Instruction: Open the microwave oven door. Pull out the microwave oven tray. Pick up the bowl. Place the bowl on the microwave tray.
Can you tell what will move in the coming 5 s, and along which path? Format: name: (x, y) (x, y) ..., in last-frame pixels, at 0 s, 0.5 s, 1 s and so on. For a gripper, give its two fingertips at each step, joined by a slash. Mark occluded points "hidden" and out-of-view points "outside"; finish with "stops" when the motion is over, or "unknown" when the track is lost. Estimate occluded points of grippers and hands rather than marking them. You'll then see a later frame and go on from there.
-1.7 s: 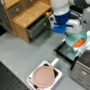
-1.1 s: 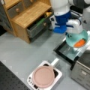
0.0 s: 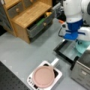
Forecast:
gripper: (79, 43)/(79, 43) (78, 43)/(79, 43) (78, 44)/(78, 44) (75, 44)/(81, 45) (74, 43)/(84, 45) (75, 37)/(86, 39) (67, 30)/(77, 33) (54, 30)/(63, 34) (52, 37)/(61, 40) (54, 41)/(63, 44) (53, 45)/(63, 47)

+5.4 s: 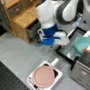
teal bowl: (85, 45) (85, 45) (85, 45) (85, 45) (85, 45) (85, 45) (85, 45) (85, 45) (85, 45) (85, 45) (87, 46)
black-framed glass oven door: (75, 45) (75, 45) (75, 45) (75, 45) (75, 45) (75, 45) (75, 45) (75, 44) (76, 43) (77, 43) (78, 41)
metal oven tray: (84, 49) (84, 49) (84, 49) (84, 49) (84, 49) (84, 49) (84, 49) (84, 49) (84, 49) (84, 49) (86, 49)
gripper: (52, 47)/(62, 49) (51, 48)/(61, 49) (51, 47)/(60, 49) (52, 49)/(61, 50) (53, 49)/(62, 50) (55, 51)/(63, 51) (56, 51)/(64, 51) (58, 51)/(65, 51) (59, 50)/(66, 50) (61, 48)/(68, 48) (65, 48)/(72, 48)

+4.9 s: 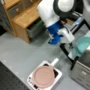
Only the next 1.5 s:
teal bowl: (87, 45) (88, 46) (88, 48) hidden
black-framed glass oven door: (78, 41) (80, 41) (83, 42) (87, 48)
metal oven tray: (85, 49) (88, 50) (88, 52) hidden
gripper: (64, 47)/(71, 48) (67, 47)/(74, 49) (73, 45)/(81, 47) (78, 43)/(86, 44)

